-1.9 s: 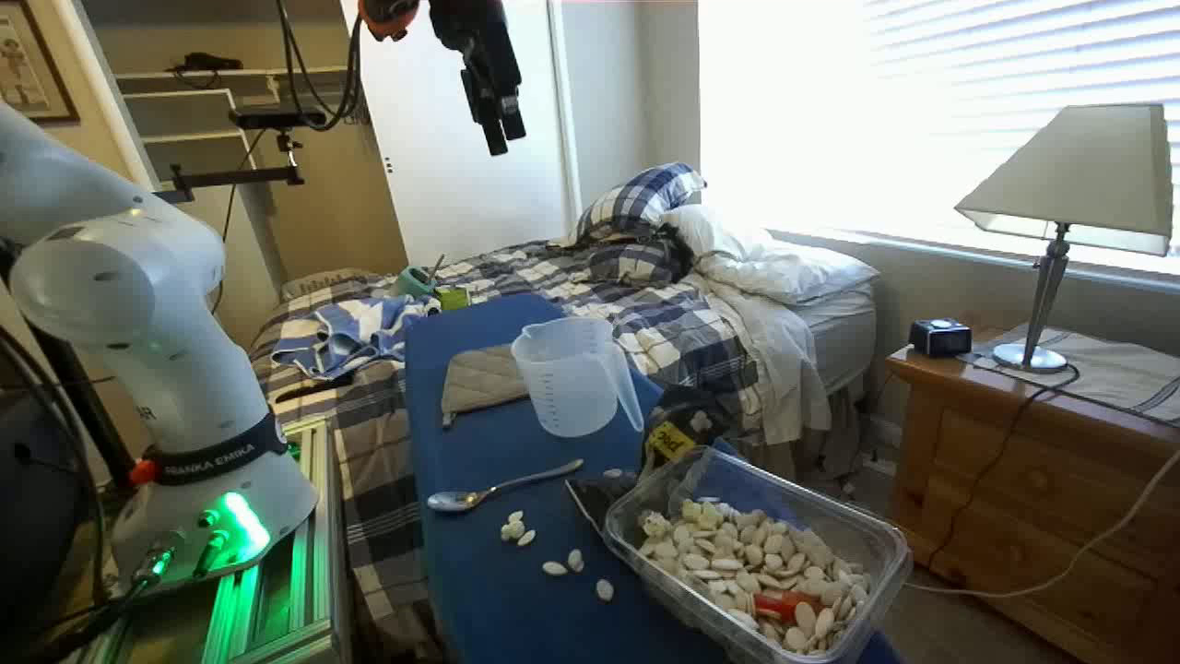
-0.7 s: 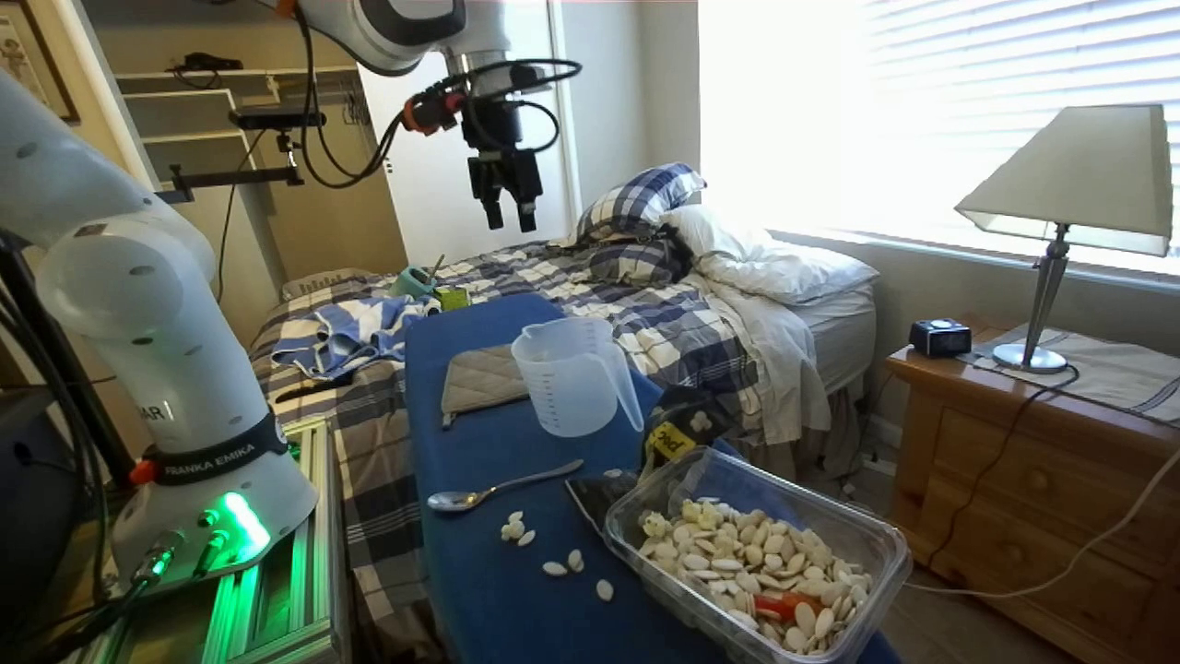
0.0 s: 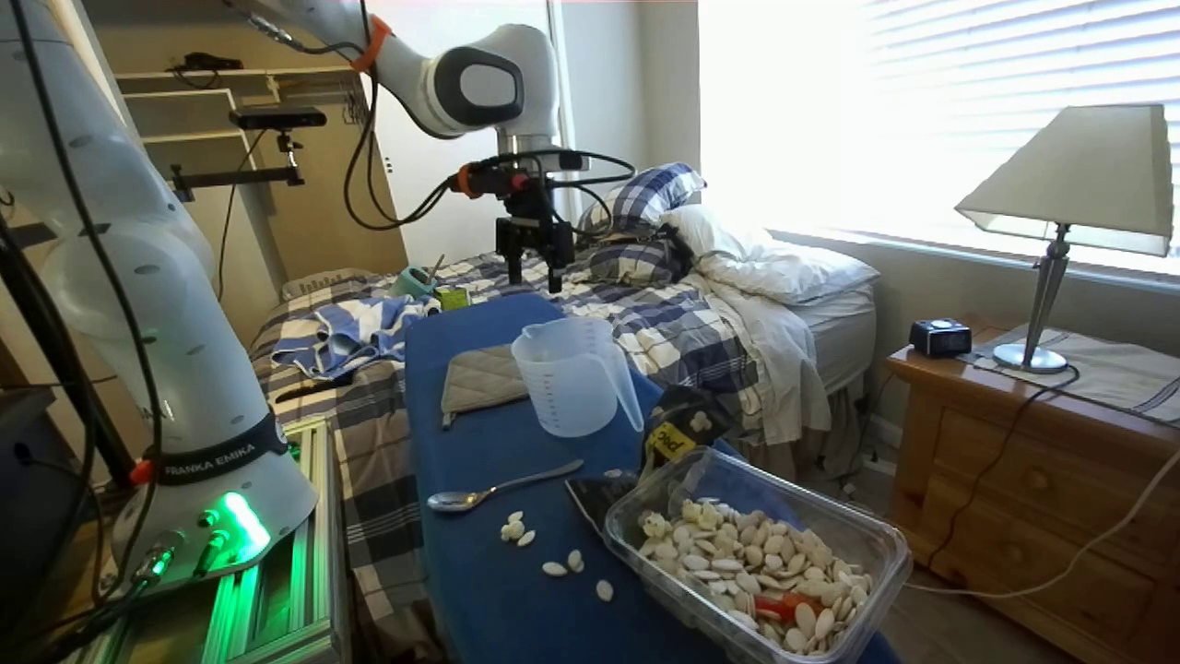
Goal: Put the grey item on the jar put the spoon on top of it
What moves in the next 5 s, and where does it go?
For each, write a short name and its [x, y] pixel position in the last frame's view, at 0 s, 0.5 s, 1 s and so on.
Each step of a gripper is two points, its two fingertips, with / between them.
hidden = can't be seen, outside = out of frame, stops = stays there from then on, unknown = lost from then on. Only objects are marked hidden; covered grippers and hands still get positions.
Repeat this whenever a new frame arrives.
grey quilted pot holder: [509, 373] [509, 373] [509, 373] [509, 373] [508, 373] [507, 368] [514, 352] [520, 337] [525, 314] [528, 276] [526, 240]
gripper: [553, 291]/[517, 284] [554, 307]/[514, 297] [560, 339]/[516, 328] [567, 348]/[522, 340] [568, 355]/[534, 349] [561, 355]/[552, 353] [562, 350]/[559, 349] [554, 306]/[551, 305] [562, 260]/[560, 259] [555, 220]/[553, 220] [553, 183]/[551, 182]

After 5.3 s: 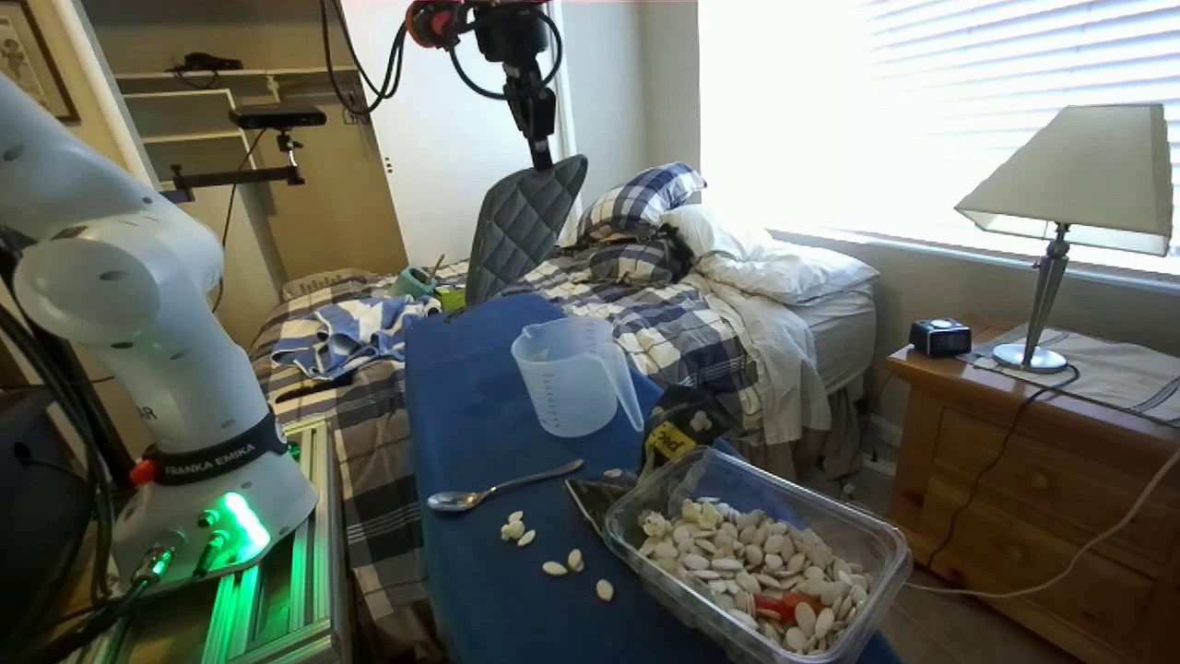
grey quilted pot holder: [518, 227] [525, 252] [542, 264] [559, 281] [565, 306] [576, 322] [585, 328] stops
gripper: [545, 169]/[544, 169] [550, 193]/[549, 192] [569, 211]/[568, 210] [591, 241]/[590, 239] [609, 281]/[608, 279] [624, 315]/[624, 312] [636, 330]/[635, 327] [636, 347]/[634, 341] [647, 347]/[637, 320] [596, 327]/[585, 289] [500, 326]/[498, 289]

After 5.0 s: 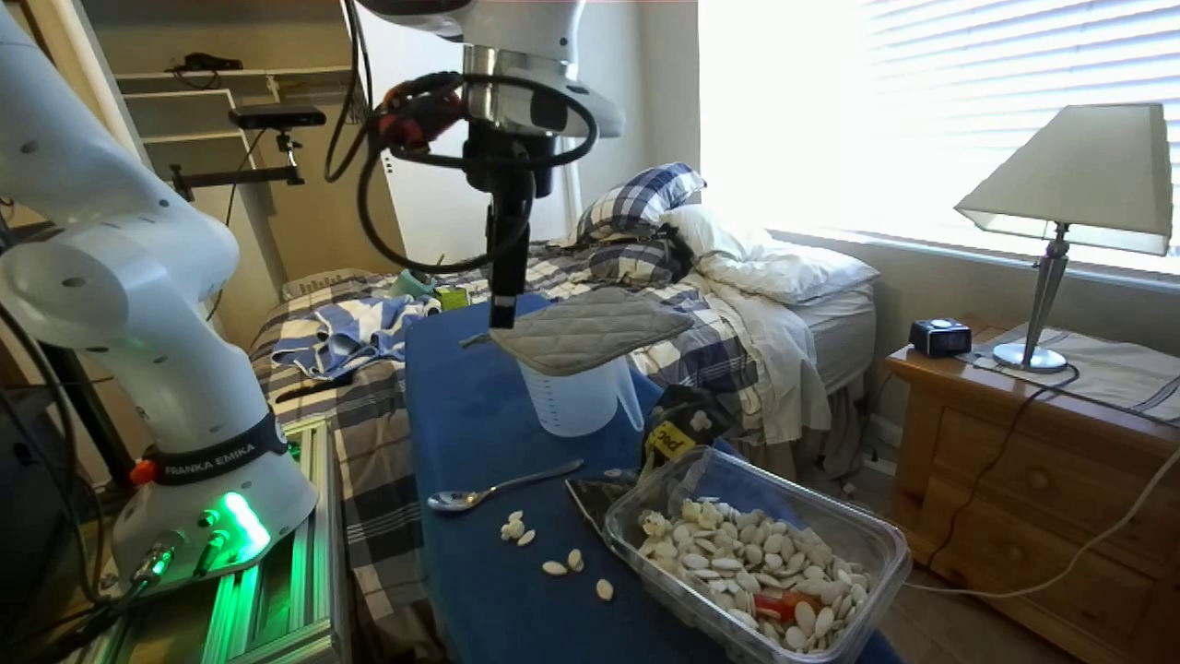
metal spoon: [494, 489] [494, 489] [494, 489] [494, 489] [494, 489] [494, 489] [494, 489] [494, 489] [493, 489] [493, 483] [492, 460]
gripper: [500, 326]/[498, 289] [496, 328]/[495, 291] [482, 385]/[479, 343] [481, 450]/[472, 404] [508, 480]/[488, 437] [518, 487]/[499, 453] [516, 485]/[506, 469] [518, 490]/[504, 466] [512, 485]/[508, 479] [509, 482]/[507, 479] [516, 455]/[515, 452]

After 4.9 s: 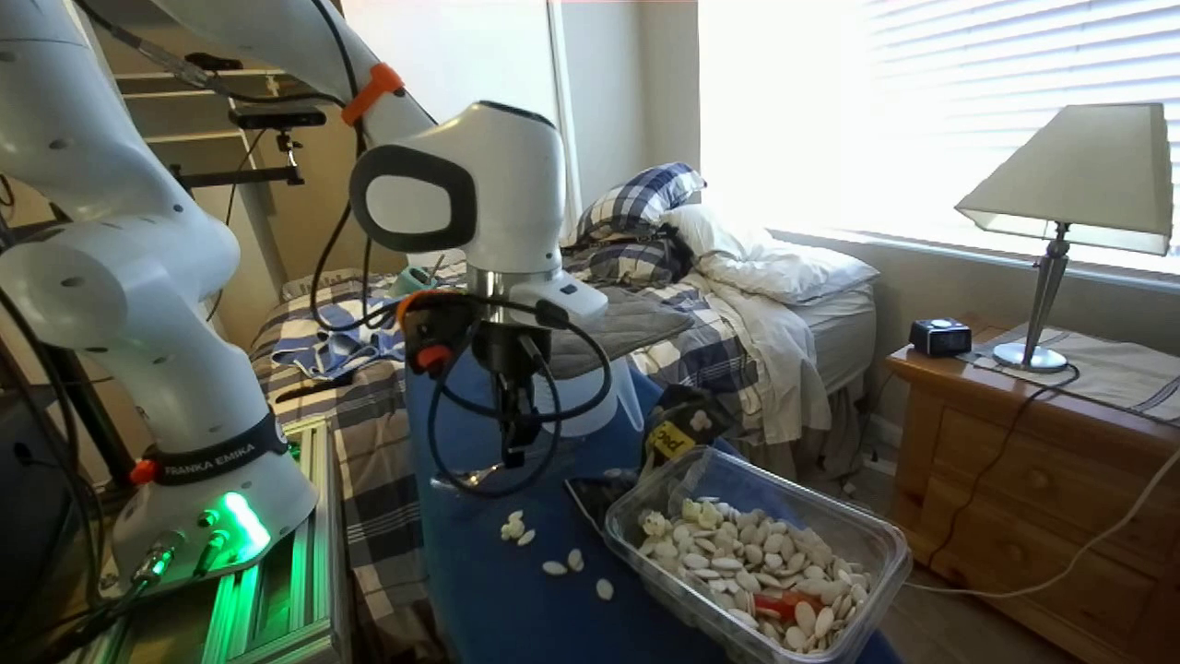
metal spoon: [496, 467] [482, 441] [476, 417] [470, 394] [464, 361] [451, 356] [440, 358] [443, 342] [464, 316] [492, 290] [516, 301]
gripper: [512, 465]/[511, 462] [498, 441]/[498, 438] [479, 436]/[479, 432] [483, 399]/[483, 397] [474, 361]/[476, 359] [454, 355]/[457, 353] [439, 359]/[442, 358] [446, 342]/[448, 340] [455, 315]/[457, 314] [501, 290]/[503, 289] [543, 307]/[544, 305]

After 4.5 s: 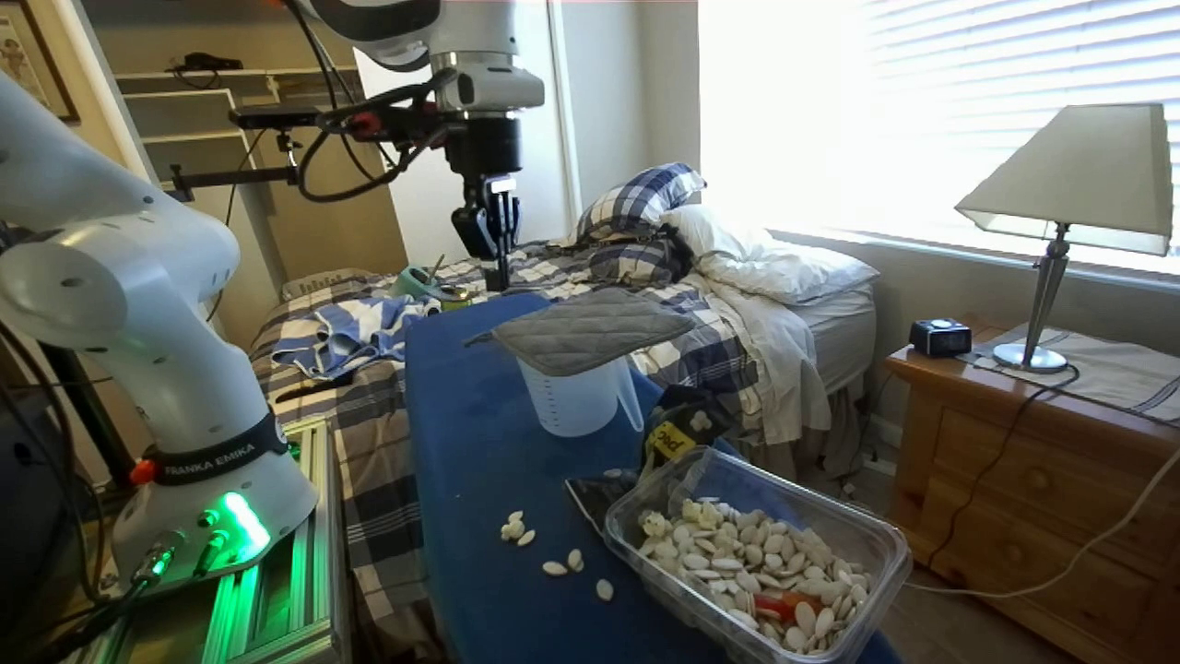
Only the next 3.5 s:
metal spoon: [490, 290] [514, 300] [538, 311] [561, 321] stops
gripper: [498, 290]/[500, 289] [541, 305]/[543, 303] [560, 318]/[561, 316] [570, 320]/[570, 317] [576, 325]/[578, 315] [577, 318]/[581, 293] [572, 270]/[575, 249] unknown

